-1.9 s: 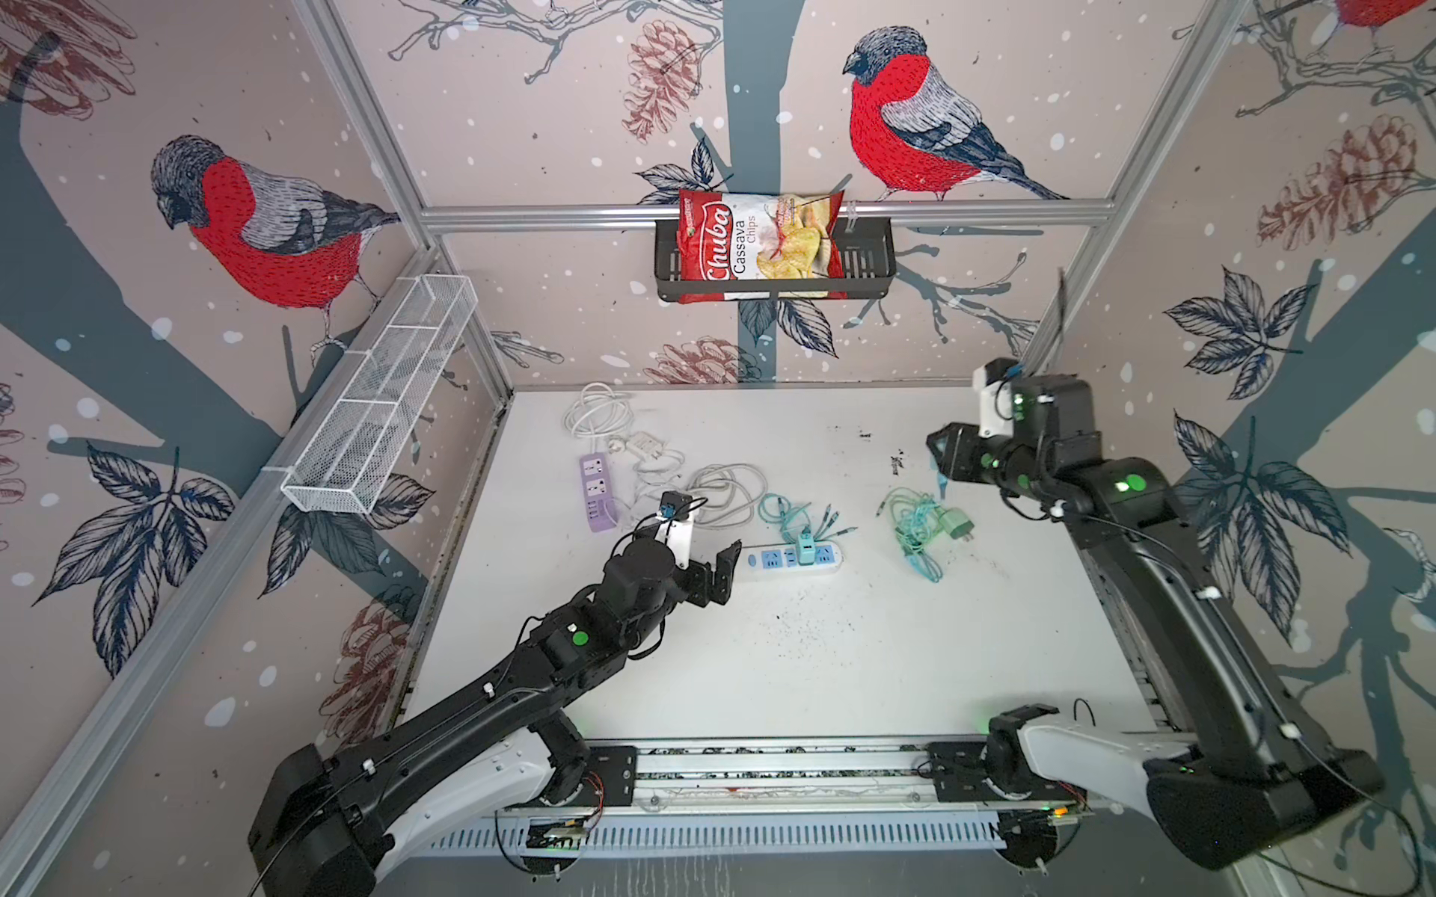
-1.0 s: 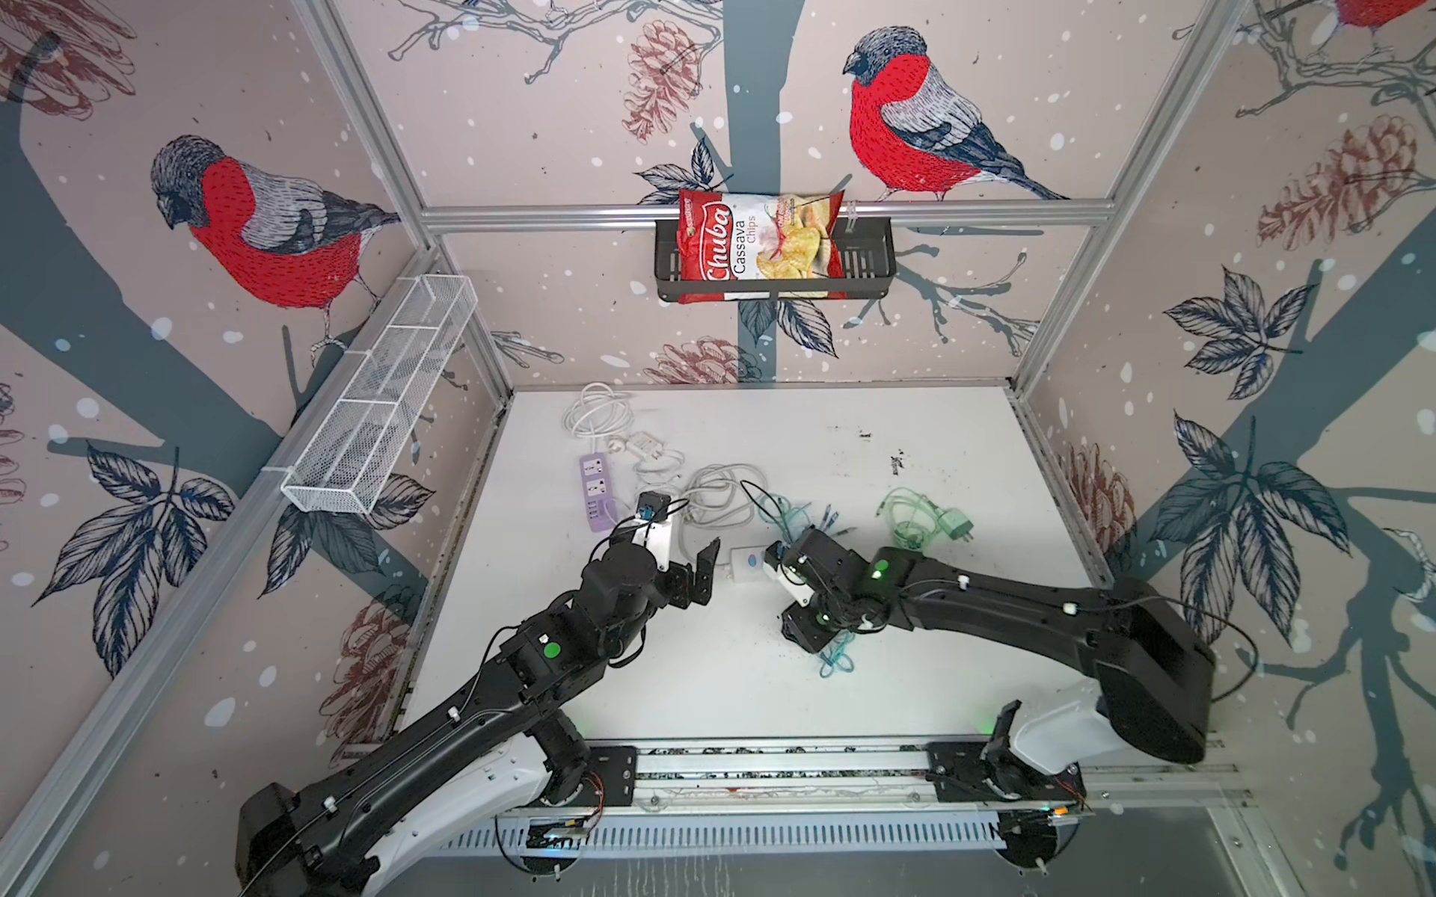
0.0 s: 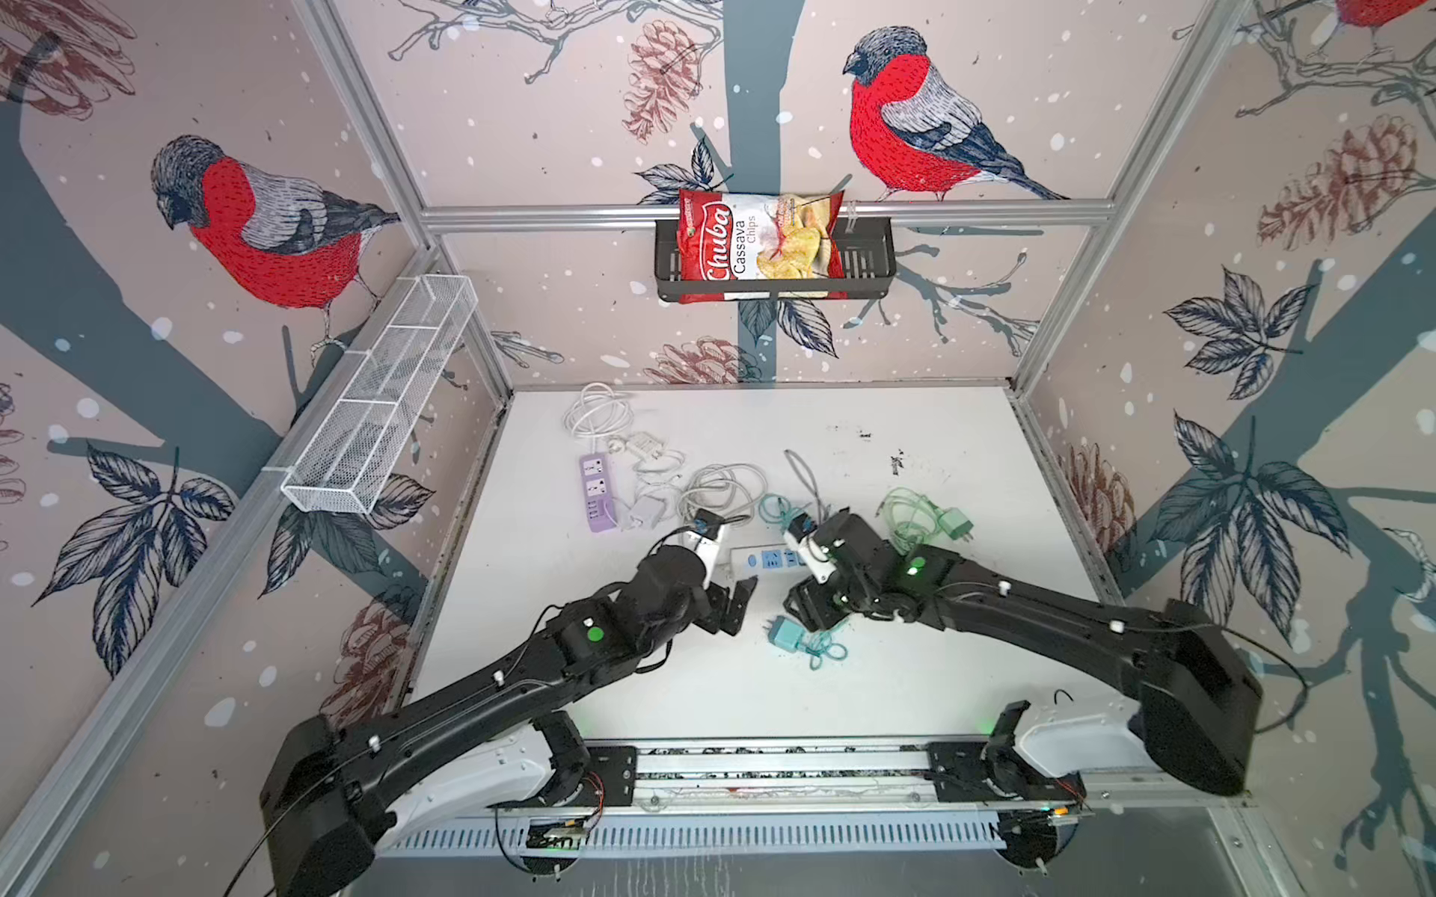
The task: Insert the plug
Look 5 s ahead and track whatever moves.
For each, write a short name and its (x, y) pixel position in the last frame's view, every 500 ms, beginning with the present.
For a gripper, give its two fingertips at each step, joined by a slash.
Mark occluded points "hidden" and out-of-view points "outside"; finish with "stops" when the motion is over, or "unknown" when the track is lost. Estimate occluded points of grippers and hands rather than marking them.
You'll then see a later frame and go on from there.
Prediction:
teal charger plug with cable: (801, 639) (806, 644) (810, 647) (812, 644) (812, 641) (811, 638) (812, 635) (823, 625) (845, 600) (856, 577) (859, 566)
robot's left gripper: (701, 555)/(755, 581) (757, 603)/(793, 655) (780, 614)/(798, 673) (778, 601)/(790, 659) (787, 608)/(794, 653) (780, 609)/(788, 653) (781, 612)/(788, 655) (785, 622)/(789, 646) (823, 589)/(832, 615) (832, 566)/(846, 590) (834, 558)/(851, 580)
robot's right gripper: (786, 607)/(815, 587) (848, 565)/(880, 566) (856, 572)/(883, 575) (860, 571)/(886, 573) (871, 562)/(897, 565) (875, 561)/(901, 567) (876, 561)/(902, 567) (881, 561)/(906, 568) (895, 567)/(922, 580) (891, 561)/(914, 572) (894, 562)/(911, 569)

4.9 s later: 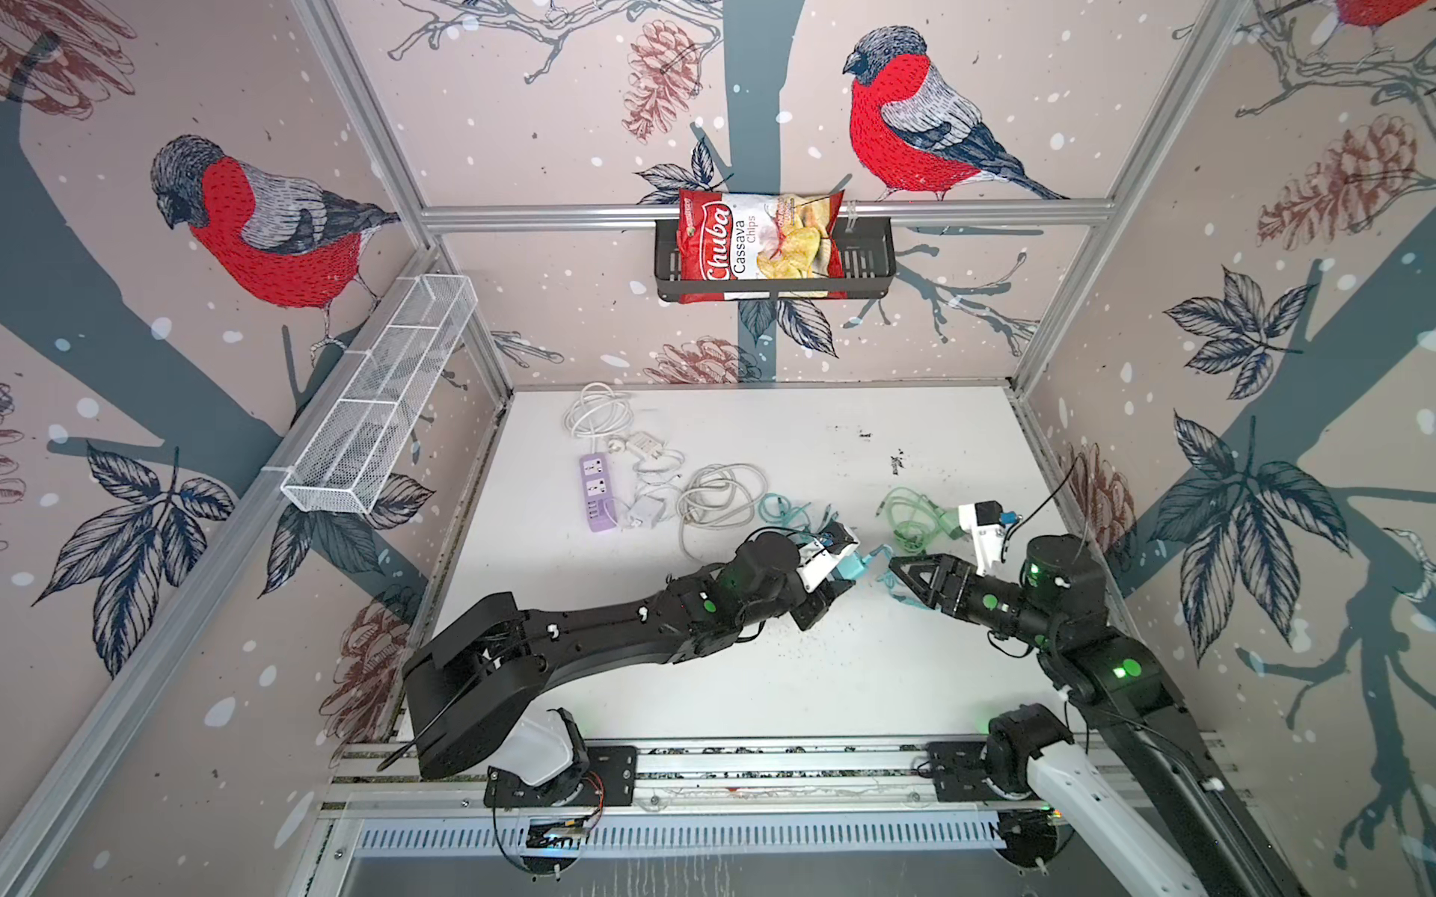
robot's left gripper: (836, 560)/(852, 582) (832, 553)/(849, 575) (828, 555)/(845, 577) (825, 557)/(842, 580) (830, 562)/(846, 585) (828, 562)/(844, 586) (826, 563)/(841, 587) (826, 563)/(841, 587) (825, 562)/(840, 586) (818, 547)/(845, 586) (788, 537)/(830, 588)
robot's right gripper: (892, 562)/(909, 569) (878, 576)/(892, 579) (853, 569)/(870, 569) (844, 558)/(861, 556) (836, 562)/(851, 559) (834, 567)/(846, 564) (833, 570)/(844, 567) (831, 571)/(844, 568) (833, 571)/(843, 569) (834, 570)/(845, 568) (845, 553)/(857, 551)

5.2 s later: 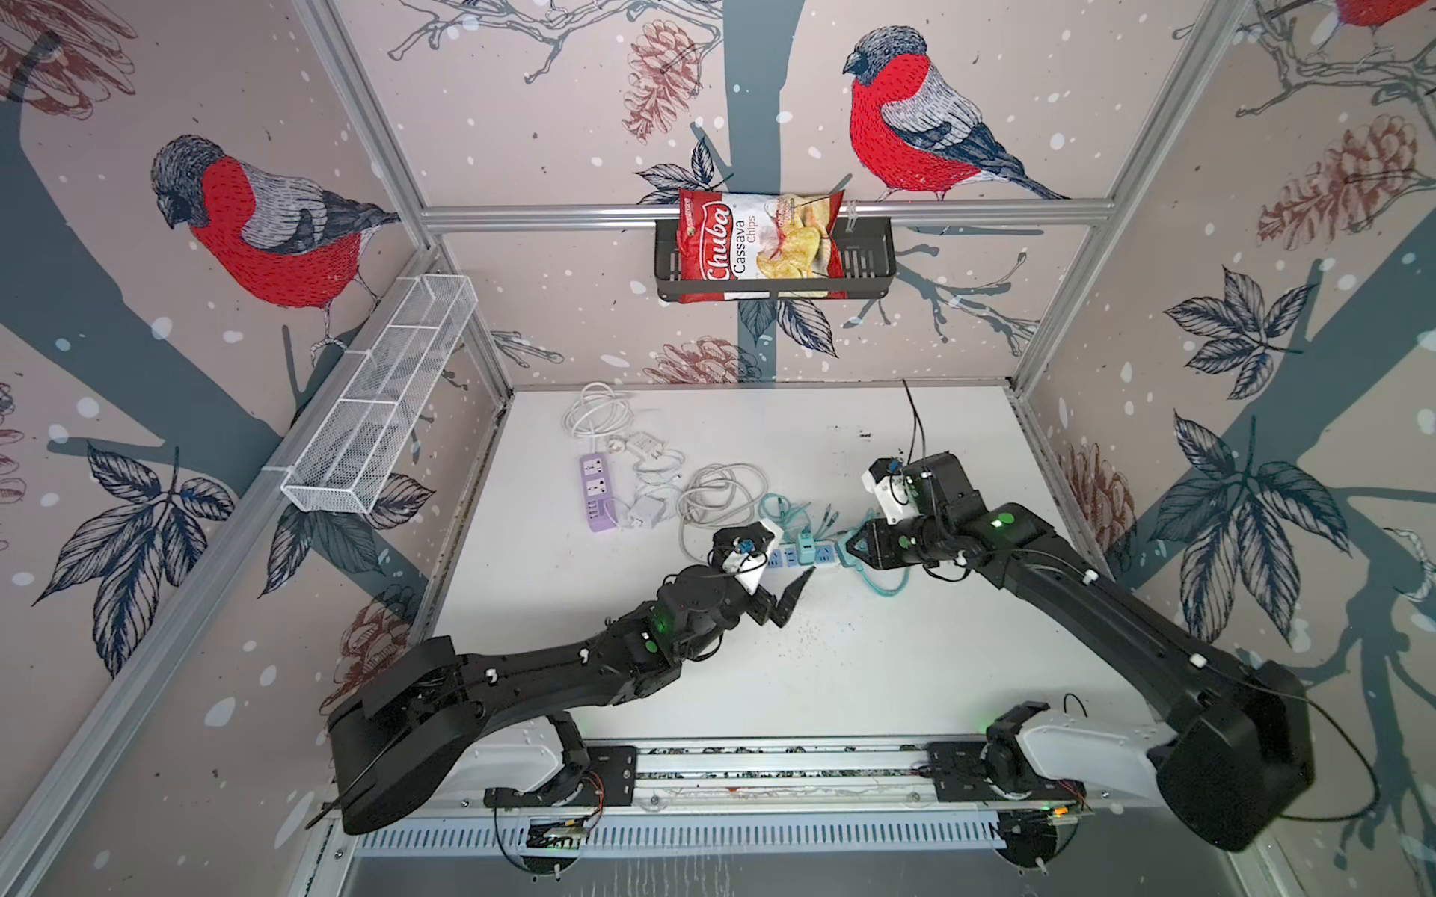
teal charger plug with cable: (859, 561) (879, 549) (891, 540) (890, 544) (887, 552) (879, 553) (871, 557) stops
white and blue power strip: (788, 558) (788, 558) (790, 557) (800, 554) (814, 548) stops
teal adapter with coiled cable: (801, 531) (801, 531) (802, 531) (808, 528) (820, 523) (831, 518) stops
robot's left gripper: (762, 526)/(810, 567) (689, 563)/(738, 572) (691, 588)/(734, 594) (699, 561)/(737, 562) (721, 518)/(755, 519) (743, 501)/(775, 506) stops
robot's right gripper: (848, 547)/(861, 546) (862, 522)/(875, 522) (876, 508)/(890, 509) (877, 525)/(890, 526) (872, 538)/(885, 538) (856, 540)/(869, 537) (852, 553)/(865, 549) stops

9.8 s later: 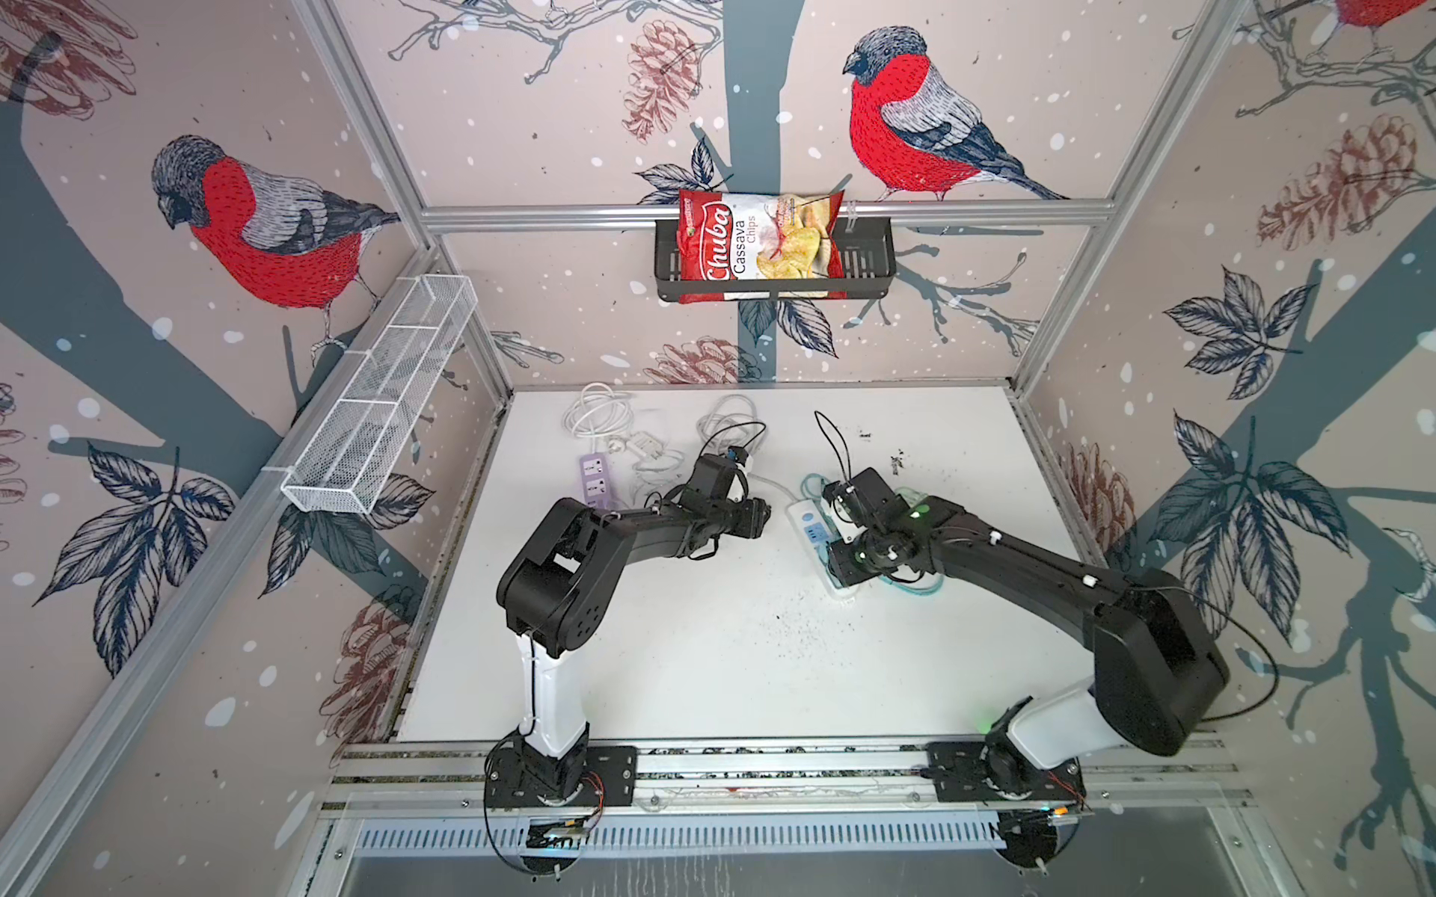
green charger plug with cable: (927, 520) (927, 520) (927, 520) (927, 520) (927, 520) (927, 520) (924, 516) (924, 495) (857, 492) (780, 533) (765, 563)
robot's left gripper: (742, 508)/(770, 513) (737, 502)/(769, 508) (738, 496)/(770, 502) (712, 523)/(746, 530) (699, 534)/(734, 540) (699, 530)/(734, 536) (690, 526)/(726, 532) (679, 524)/(717, 529) (639, 515)/(680, 511) (598, 530)/(638, 521) (605, 550)/(641, 541)
robot's right gripper: (830, 569)/(851, 561) (839, 576)/(874, 570) (876, 540)/(915, 546) (942, 501)/(978, 512) (940, 513)/(974, 516) (937, 523)/(973, 526) (940, 526)/(963, 528) (949, 495)/(972, 499) (887, 460)/(912, 462) (775, 545)/(801, 539) (780, 582)/(804, 583)

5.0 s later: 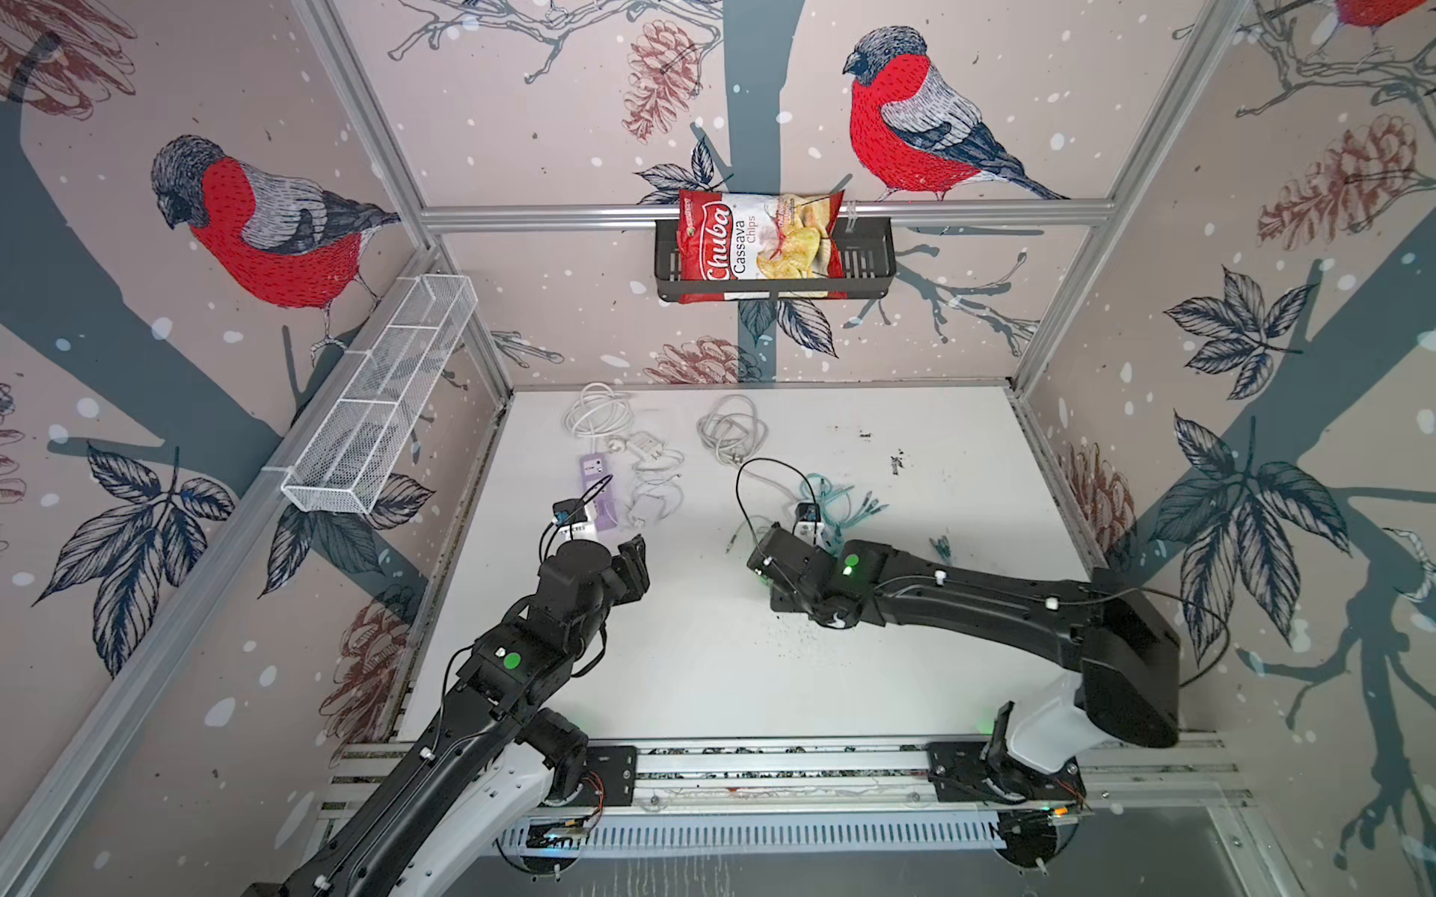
teal charger plug with cable: hidden (855, 572) (855, 572) hidden hidden hidden hidden hidden hidden (865, 525) (871, 489)
green charger plug with cable: (765, 563) (747, 565) (734, 572) (734, 572) (734, 572) (738, 572) (738, 572) (738, 572) (731, 572) (720, 571) (711, 570)
white and blue power strip: (821, 547) (821, 547) (821, 547) (821, 547) (821, 547) (821, 547) (821, 547) (821, 547) (824, 538) (827, 514) (830, 491)
teal adapter with coiled cable: (835, 520) (835, 520) (835, 520) (835, 520) (835, 520) (835, 520) (835, 520) (835, 520) (836, 513) (839, 496) (837, 473)
robot's left gripper: (605, 550)/(642, 541) (628, 577)/(662, 568) (643, 589)/(682, 582) (685, 606)/(724, 611) (716, 602)/(755, 604) (720, 604)/(757, 604) (725, 606)/(756, 606) (726, 605)/(750, 605) (716, 597)/(740, 597) stops
robot's right gripper: (780, 582)/(804, 583) (747, 626)/(770, 628) (727, 619)/(764, 624) (803, 607)/(839, 616) (819, 607)/(855, 614) (824, 602)/(858, 609) (827, 605)/(861, 611) (815, 608)/(847, 613) (802, 580)/(830, 585) (871, 558)/(901, 566) (879, 501)/(907, 508)

